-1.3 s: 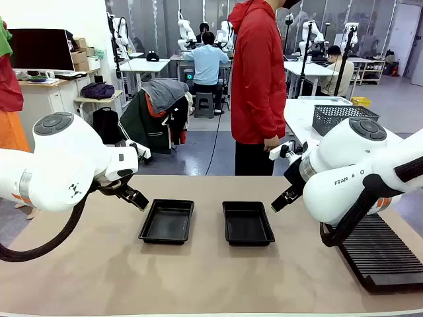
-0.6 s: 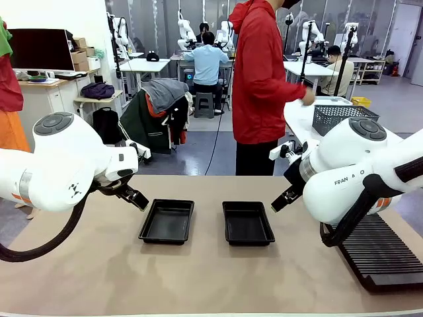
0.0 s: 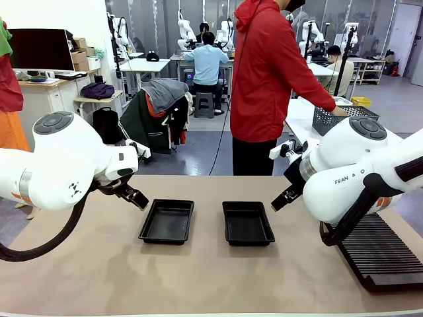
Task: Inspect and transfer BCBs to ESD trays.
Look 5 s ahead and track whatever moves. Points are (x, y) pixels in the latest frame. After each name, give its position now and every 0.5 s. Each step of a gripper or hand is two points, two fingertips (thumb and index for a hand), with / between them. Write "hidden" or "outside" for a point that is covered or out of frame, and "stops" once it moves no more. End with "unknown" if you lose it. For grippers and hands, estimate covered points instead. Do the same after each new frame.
green circuit board: hidden hidden hidden (338, 69) (334, 72) (331, 75) stops
hand on the left: (346, 116)/(349, 121) (345, 96)/(349, 101) (345, 77)/(348, 82) (343, 63)/(346, 67) (334, 69)/(336, 74) (326, 76)/(326, 80) (323, 77)/(323, 82) (330, 74)/(331, 78) (330, 73)/(334, 78) stops
robot's left gripper: (143, 208)/(122, 195) (139, 187)/(116, 176) (131, 161)/(105, 155) (114, 144)/(87, 145) (106, 121)/(79, 129) (105, 110)/(77, 123) (95, 102)/(65, 120) (92, 91)/(60, 110) (89, 88)/(56, 107) (81, 85)/(45, 101) (78, 73)/(41, 87)
robot's right gripper: (294, 195)/(274, 208) (304, 173)/(281, 182) (329, 147)/(304, 151) (356, 133)/(330, 130) (383, 131)/(360, 119) (412, 128)/(390, 109) outside/(406, 95) outside/(420, 82) outside stops

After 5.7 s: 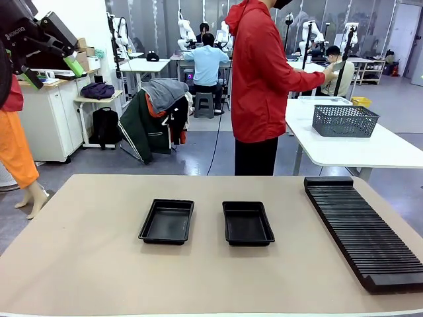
green circuit board: (337, 67) (336, 67) (336, 67) (326, 71) (300, 86) (303, 114) (349, 158) (357, 205) (356, 210) stops
hand on the left: (333, 65)/(338, 73) (333, 69)/(336, 74) (333, 67)/(336, 73) (324, 67)/(328, 74) (298, 78)/(300, 91) (259, 111)/(257, 125) (219, 160)/(217, 163) (216, 164)/(213, 166) (214, 165)/(211, 168) (208, 168)/(205, 171) (201, 172)/(197, 176)
hand on the right: outside outside outside outside (299, 77)/(304, 78) (305, 106)/(311, 107) (353, 150)/(360, 151) (361, 197)/(368, 197) (361, 203)/(369, 203) (359, 172)/(367, 174) (319, 152)/(325, 155)

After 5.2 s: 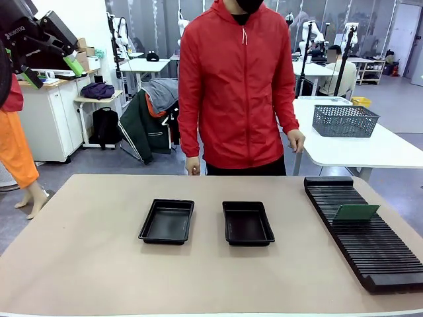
green circuit board: hidden hidden hidden hidden hidden hidden (355, 112) (347, 83) (337, 78) (335, 81) (332, 86)
hand on the left: (198, 174)/(194, 178) (221, 169)/(217, 173) (258, 161)/(254, 164) (303, 114)/(302, 119) (325, 105)/(324, 110) (341, 104)/(340, 110) (357, 104)/(356, 110) (353, 76)/(354, 81) (342, 72)/(344, 77) (337, 78)/(339, 83) (327, 88)/(325, 94)
hand on the right: (293, 149)/(298, 153) (284, 147)/(288, 150) (278, 136)/(281, 139) outside outside outside outside outside (332, 70)/(339, 69) outside (330, 82)/(340, 81)
robot's right gripper: outside outside outside/(421, 82) outside/(411, 106) (411, 135)/(407, 145) (391, 158)/(399, 178) (373, 177)/(384, 198) (363, 187)/(374, 208) (359, 193)/(370, 214) stops

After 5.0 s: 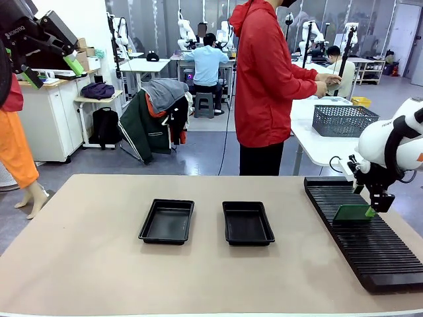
green circuit board: (356, 212) (356, 212) (356, 212) (356, 212) (356, 212) (355, 212) (355, 212) (366, 194) (387, 159) (406, 133) (412, 121)
green circuit board: (332, 86) (333, 83) (334, 80) (335, 78) (335, 78) (335, 79) (339, 77) (339, 75) (339, 74) (339, 72) (327, 70)
hand on the left: (327, 88)/(325, 94) (331, 84)/(330, 89) (336, 79)/(335, 85) (339, 76)/(338, 81) (339, 76)/(338, 81) (337, 79)/(338, 84) (338, 75)/(340, 83) (340, 74)/(340, 81) (340, 76)/(339, 81) (339, 75)/(339, 80) (327, 69)/(331, 77)
hand on the right: (330, 82)/(340, 81) (329, 79)/(337, 78) (327, 75)/(334, 74) (326, 73)/(332, 72) (326, 73)/(332, 71) (325, 73)/(331, 72) (317, 74)/(324, 75) (305, 75)/(310, 75) (303, 75)/(307, 75) (304, 75)/(309, 75) (316, 70)/(321, 66)
robot's right gripper: (357, 195)/(368, 215) (351, 199)/(364, 219) (354, 203)/(364, 220) (355, 207)/(362, 220) (356, 211)/(360, 218) (357, 213)/(359, 215) (358, 212)/(358, 213) (365, 200)/(365, 200) (388, 158)/(389, 158) (410, 131)/(411, 131) (416, 118)/(416, 118)

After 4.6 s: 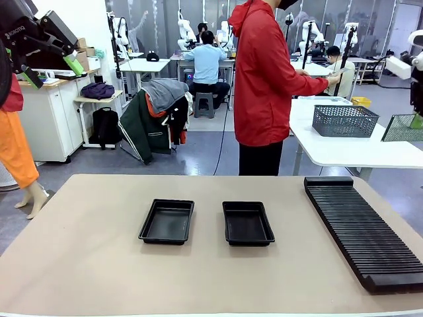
green circuit board: (410, 128) (413, 119) (413, 119) (413, 119) (409, 120) (382, 129) (343, 141) (299, 159) (244, 178) (201, 194) (174, 206)
green circuit board: (338, 72) (325, 69) (326, 81) (327, 92) (329, 101) (329, 101) (329, 101) (329, 101) hidden hidden hidden
hand on the left: (339, 75)/(339, 80) (325, 68)/(329, 77) (306, 97)/(307, 103) (288, 125)/(286, 130) (272, 148)/(267, 151) (256, 153)/(252, 156) (248, 155)/(244, 158) (278, 140)/(274, 144) (297, 125)/(296, 131) outside outside
hand on the right: (304, 75)/(309, 75) (319, 69)/(325, 64) (319, 81)/(325, 78) (319, 93)/(325, 91) (315, 100)/(321, 100) (299, 92)/(306, 91) outside outside outside outside outside
robot's right gripper: (413, 126)/(414, 126) (416, 118)/(416, 118) (416, 118)/(416, 118) (416, 118)/(416, 118) (416, 118)/(416, 119) (385, 128)/(385, 128) (345, 139)/(345, 139) (297, 159)/(297, 159) (242, 179)/(241, 178) (197, 193)/(197, 192) (173, 202)/(173, 201)

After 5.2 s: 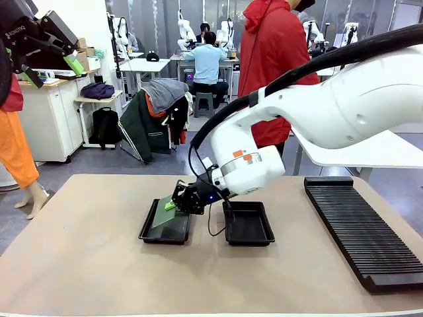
green circuit board: (164, 211) (161, 217) (161, 221) (161, 221) (161, 222) (163, 221) (170, 226) stops
robot's right gripper: (167, 207)/(167, 207) (164, 214)/(163, 214) (163, 219)/(163, 218) (164, 218)/(163, 218) (165, 221)/(159, 215) (173, 220)/(157, 208) (191, 208)/(165, 197) (204, 188)/(174, 182) (208, 185)/(178, 180) stops

